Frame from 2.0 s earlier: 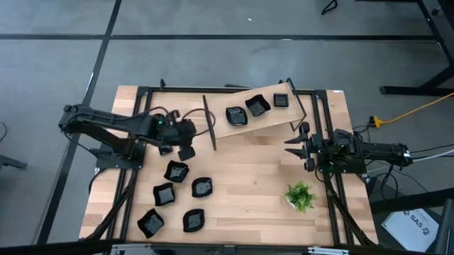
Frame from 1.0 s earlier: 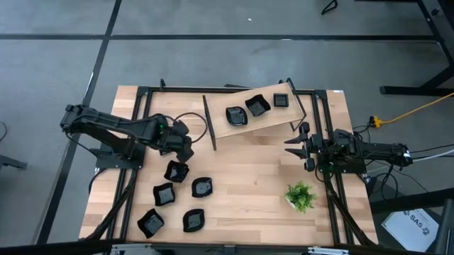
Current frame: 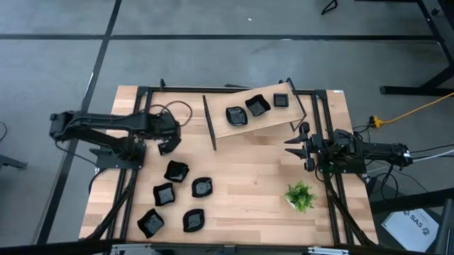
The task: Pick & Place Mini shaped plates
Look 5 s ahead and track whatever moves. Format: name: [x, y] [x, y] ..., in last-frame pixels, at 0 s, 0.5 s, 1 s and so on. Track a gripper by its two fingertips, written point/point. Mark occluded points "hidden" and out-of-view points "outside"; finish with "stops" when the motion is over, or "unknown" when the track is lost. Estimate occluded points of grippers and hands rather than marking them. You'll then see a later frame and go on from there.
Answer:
black leaf-shaped mini plate: hidden [157, 123] [157, 123] [157, 123] [157, 123] [158, 122] [160, 120] [172, 113] [192, 105] [211, 107] [225, 107]
robot's left gripper: [165, 129]/[168, 131] [159, 128]/[163, 131] [160, 126]/[164, 131] [159, 125]/[163, 130] [160, 127]/[160, 127] [162, 127]/[162, 127] [169, 126]/[169, 126] [180, 122]/[180, 122] [194, 114]/[194, 114] [207, 118]/[207, 118] [223, 117]/[223, 117]

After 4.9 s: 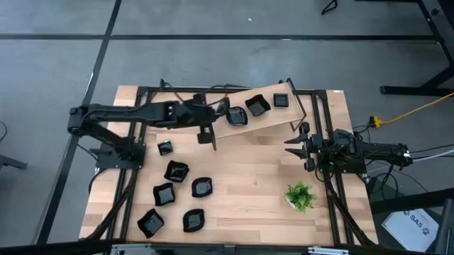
black leaf-shaped mini plate: [223, 107] [232, 109] [232, 112] [234, 113] [236, 113] [238, 113] stops
robot's left gripper: [219, 117]/[219, 117] [228, 118]/[228, 118] [228, 122]/[228, 122] [228, 120]/[228, 120] [228, 115]/[229, 118] [227, 115]/[228, 118] [223, 116]/[224, 117] [228, 117]/[228, 118] [242, 121]/[243, 122] [239, 119]/[240, 120] [233, 115]/[233, 116]

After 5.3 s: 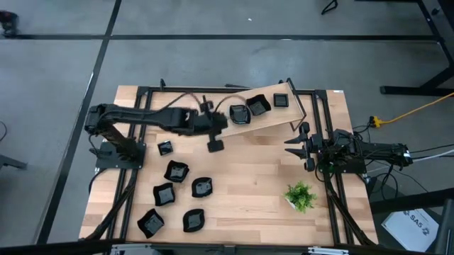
robot's left gripper: [224, 126]/[224, 126] [204, 141]/[205, 141] [200, 155]/[200, 155] [194, 160]/[194, 160] [192, 168]/[192, 168] [168, 156]/[169, 156] [161, 154]/[163, 158] [162, 154]/[163, 157] [166, 154]/[166, 156] stops

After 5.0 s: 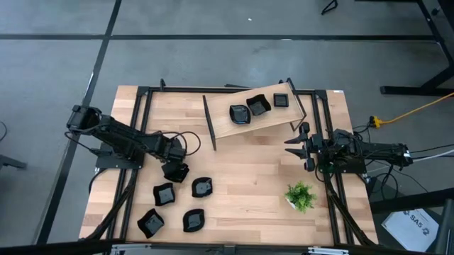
black square mini plate: hidden hidden hidden [183, 133] [187, 128] [192, 122] [199, 116] [209, 110] [219, 104] [240, 103] [241, 124]
robot's left gripper: [166, 152]/[167, 154] [167, 151]/[167, 151] [173, 146]/[174, 146] [184, 139]/[184, 139] [189, 134]/[189, 134] [192, 128]/[192, 128] [196, 125]/[196, 125] [200, 117]/[200, 117] [215, 111]/[215, 111] [238, 110]/[238, 110] [237, 133]/[237, 133]

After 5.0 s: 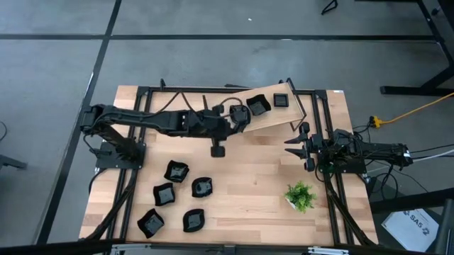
black square mini plate: [241, 124] [238, 137] [235, 150] [231, 152] [226, 152] [227, 151] [226, 150] [227, 151] [229, 150] [229, 146] [242, 133]
robot's left gripper: [237, 133]/[237, 133] [234, 143]/[234, 143] [231, 155]/[230, 155] [226, 158]/[226, 158] [221, 156]/[221, 156] [222, 156]/[222, 156] [222, 156]/[222, 156] [223, 156]/[223, 156] [224, 155]/[224, 155] [226, 148]/[225, 153] [212, 135]/[212, 142]
robot's right gripper: [285, 150]/[284, 144] [285, 150]/[284, 144] [288, 146]/[287, 140] [282, 147]/[282, 140] [260, 156]/[258, 149] [236, 155]/[233, 148] [232, 155]/[229, 149] [232, 155]/[228, 148] [231, 153]/[230, 151] [231, 152]/[231, 152] [239, 140]/[239, 140]

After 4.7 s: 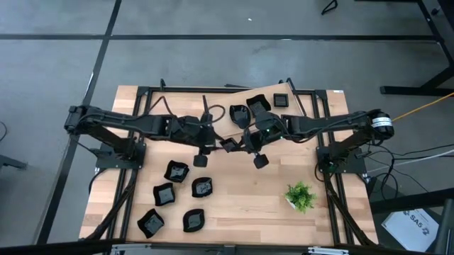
black square mini plate: [229, 145] [250, 125] [269, 115] [279, 104] [280, 101] stops
robot's left gripper: [225, 141]/[224, 148] [207, 134]/[208, 140] [201, 136]/[202, 141] [202, 144]/[202, 150] [202, 147]/[202, 152] [202, 147]/[202, 152] [202, 147]/[202, 152] [200, 151]/[200, 156] [191, 168]/[191, 172] [183, 183]/[183, 187] [176, 181]/[176, 185]
robot's right gripper: [231, 150]/[231, 150] [249, 132]/[249, 131] [272, 118]/[272, 118] [276, 110]/[276, 109] [281, 103]/[281, 103] [279, 103]/[280, 103] [280, 104]/[281, 100] [275, 110]/[277, 103] [272, 137]/[271, 129] [267, 152]/[264, 144] [265, 154]/[262, 145]

